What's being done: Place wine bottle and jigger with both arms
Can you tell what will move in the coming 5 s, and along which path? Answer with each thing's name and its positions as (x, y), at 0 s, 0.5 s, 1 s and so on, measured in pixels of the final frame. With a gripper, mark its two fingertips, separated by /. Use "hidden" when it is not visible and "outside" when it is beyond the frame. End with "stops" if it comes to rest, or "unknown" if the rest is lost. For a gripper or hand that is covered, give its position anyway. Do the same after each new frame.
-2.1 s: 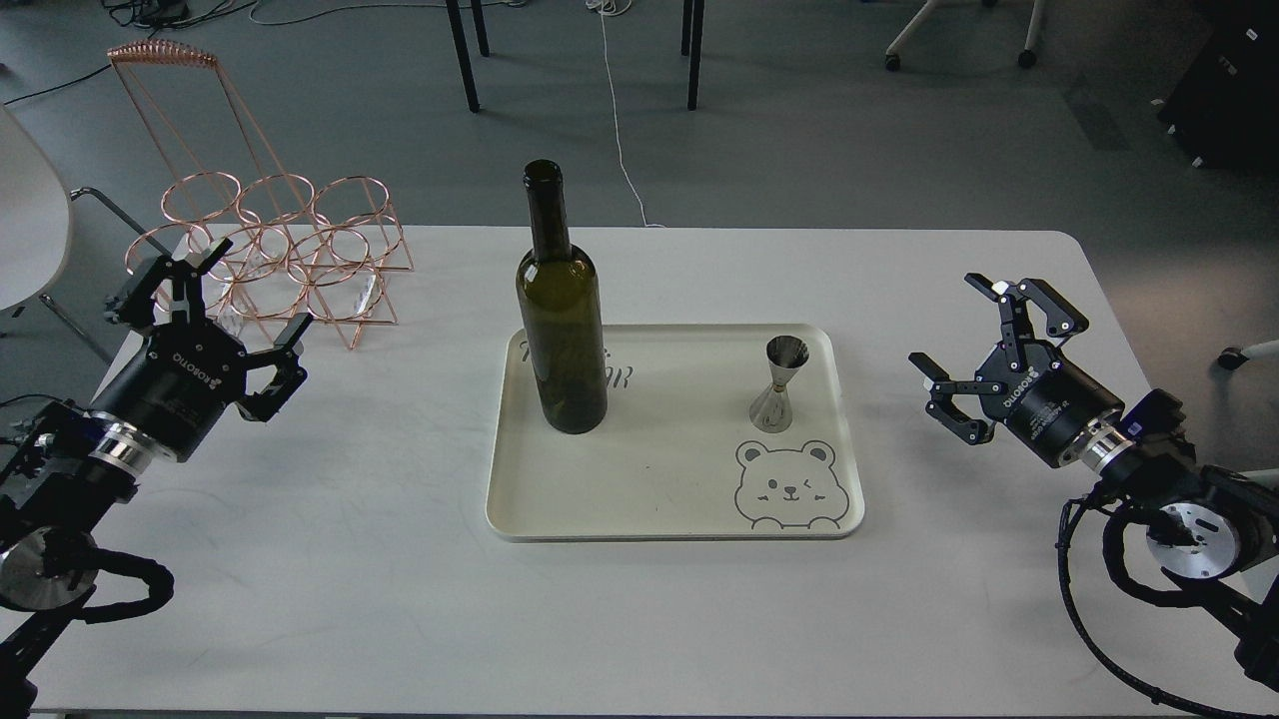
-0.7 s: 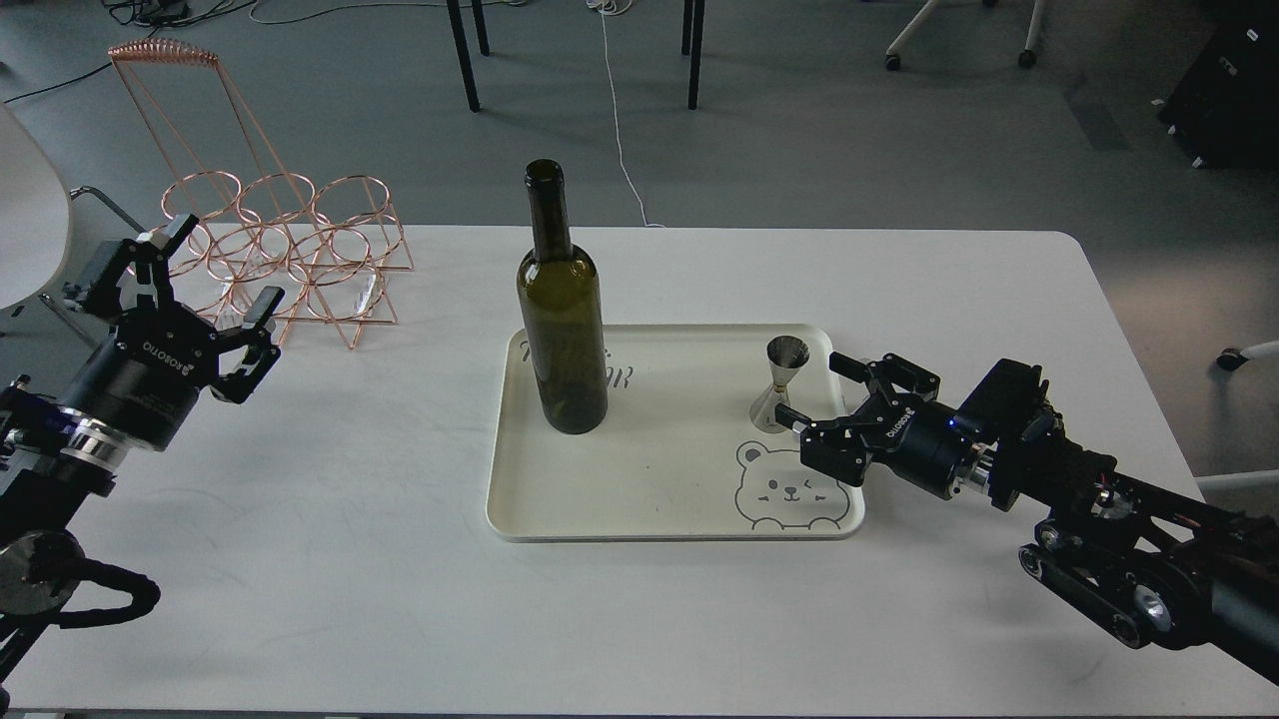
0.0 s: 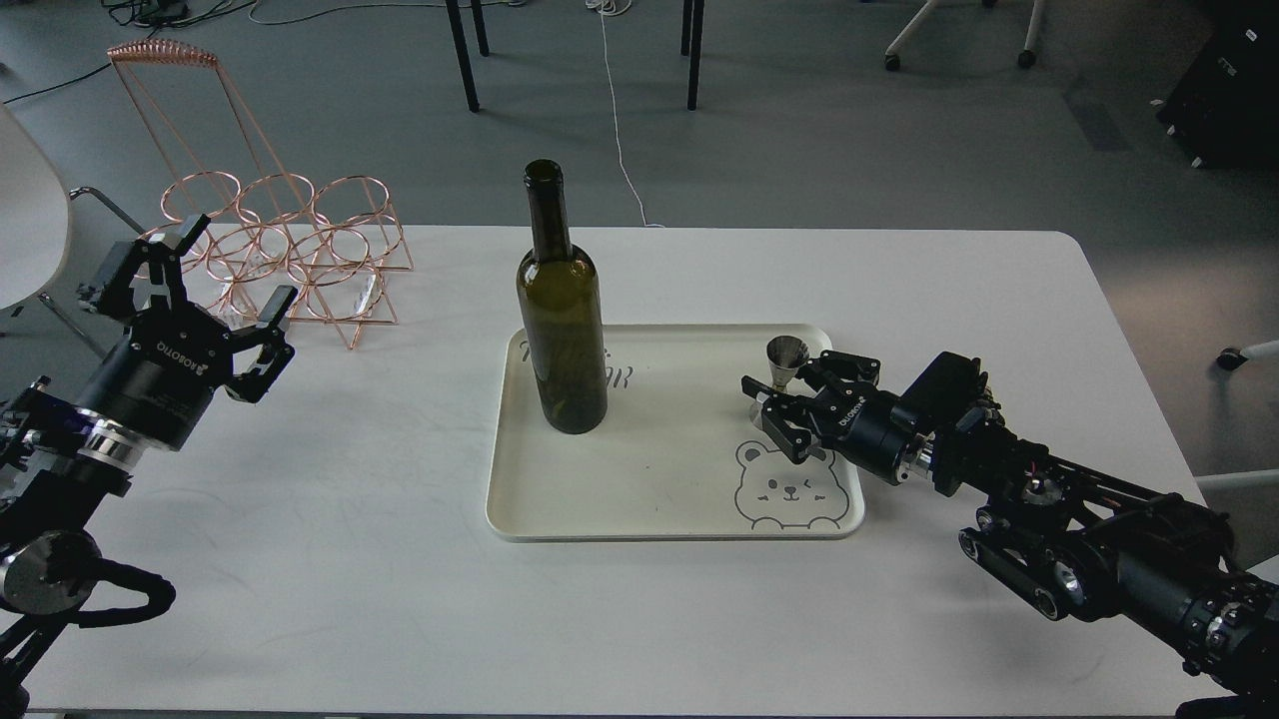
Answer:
steel jigger: (779, 383) (807, 364) (890, 339) (951, 354) (1013, 369) (1009, 381) stops
robot's left gripper: (198, 217)/(284, 282) (202, 218)/(288, 282) (205, 220)/(291, 284) (215, 223)/(299, 288) (216, 223)/(299, 288) (222, 225)/(303, 290) (224, 226)/(304, 290) (216, 218)/(297, 284) (190, 189)/(274, 258) (396, 208)/(389, 240) (493, 236)/(437, 192)
robot's right gripper: (747, 382)/(763, 367) (776, 356)/(785, 348) (928, 291)/(939, 287) (984, 327)/(997, 324) (989, 348)/(1003, 345) (980, 362)/(1005, 356) (972, 384)/(1036, 368) (1057, 425)/(1123, 405) (1029, 208)/(1019, 271) (988, 187)/(928, 264) (988, 190)/(928, 266)

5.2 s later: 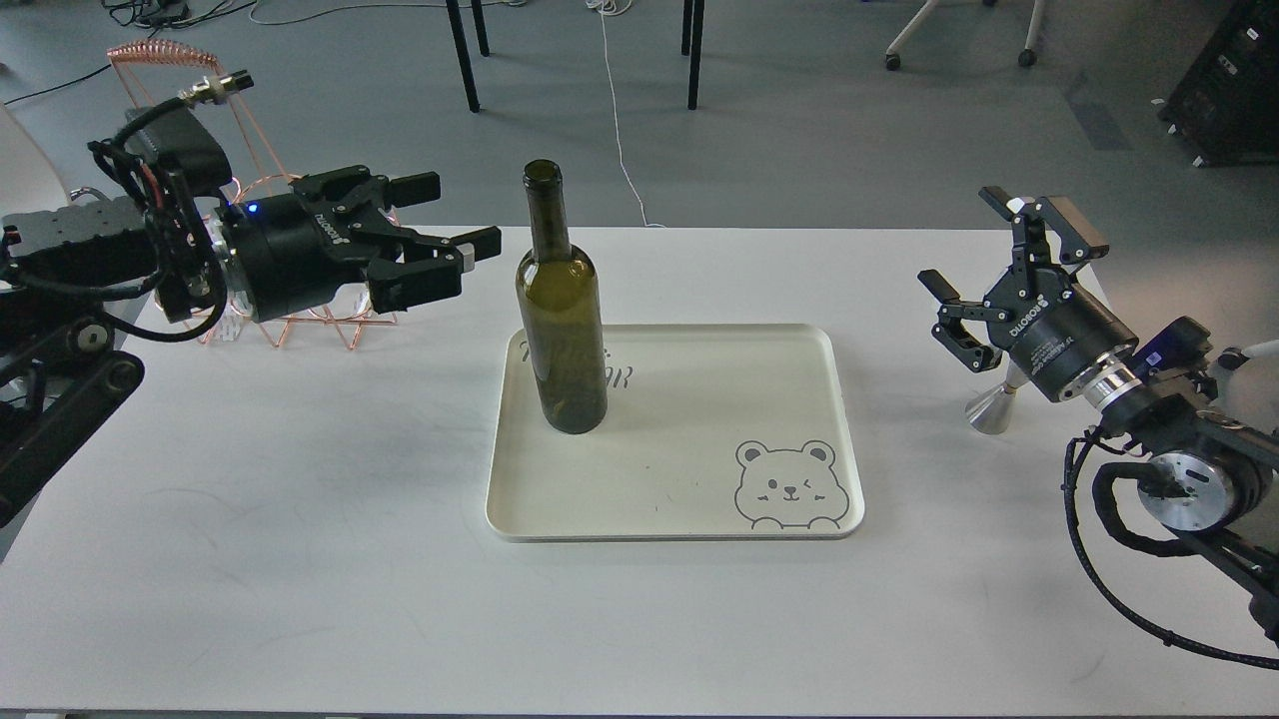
dark green wine bottle: (562, 316) (562, 316) (562, 316) (565, 318) (539, 256) (420, 136) (290, 116) (271, 135) (274, 136) (285, 144) (294, 166)
robot's left gripper: (502, 231)/(445, 184) (549, 245)/(494, 197) (591, 224)/(537, 180) (590, 199)/(563, 177) (582, 157)/(577, 153) outside outside outside outside outside outside

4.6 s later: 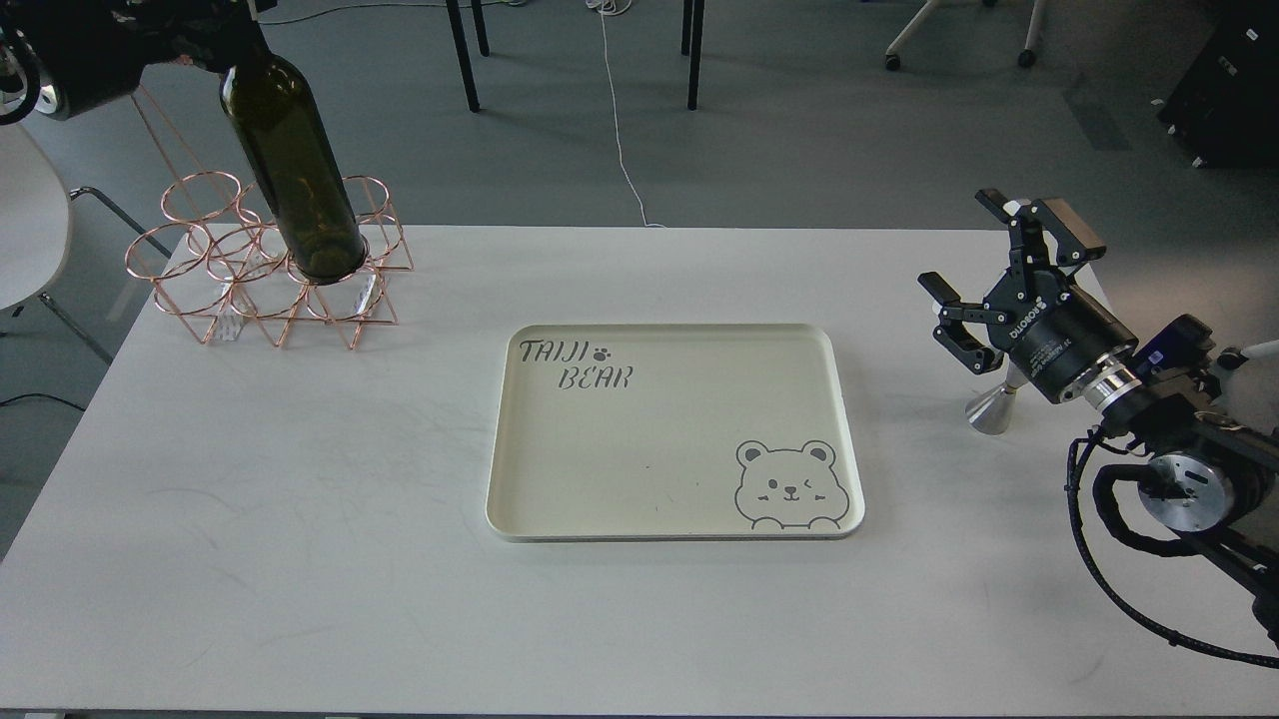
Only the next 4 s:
dark green wine bottle: (288, 146) (296, 174) (304, 195) (312, 213) stops
robot's left gripper: outside (263, 10)/(253, 7) (266, 47)/(256, 45) (283, 81)/(271, 78) (298, 95)/(252, 88) (289, 95)/(218, 88) (269, 116)/(239, 152) (318, 74)/(373, 152) unknown

